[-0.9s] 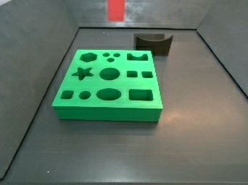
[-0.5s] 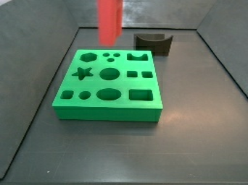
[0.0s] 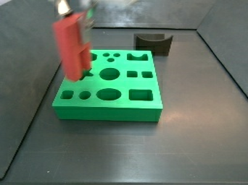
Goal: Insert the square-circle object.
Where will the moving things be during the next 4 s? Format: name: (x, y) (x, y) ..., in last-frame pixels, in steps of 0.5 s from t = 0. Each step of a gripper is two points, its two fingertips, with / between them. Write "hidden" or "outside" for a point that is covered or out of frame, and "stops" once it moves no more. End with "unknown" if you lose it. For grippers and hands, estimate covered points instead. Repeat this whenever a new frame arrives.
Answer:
red square-circle peg: (72, 46) (61, 56) (59, 63) (62, 68) (65, 73) (68, 74) (71, 77) (74, 81) (77, 85)
gripper: (88, 40)/(70, 35) (71, 53)/(58, 45) (67, 63)/(61, 53) (67, 71)/(67, 60) (66, 76)/(71, 65) (66, 77)/(72, 66) (72, 81)/(78, 70) (81, 88)/(86, 77) (81, 91)/(86, 80)

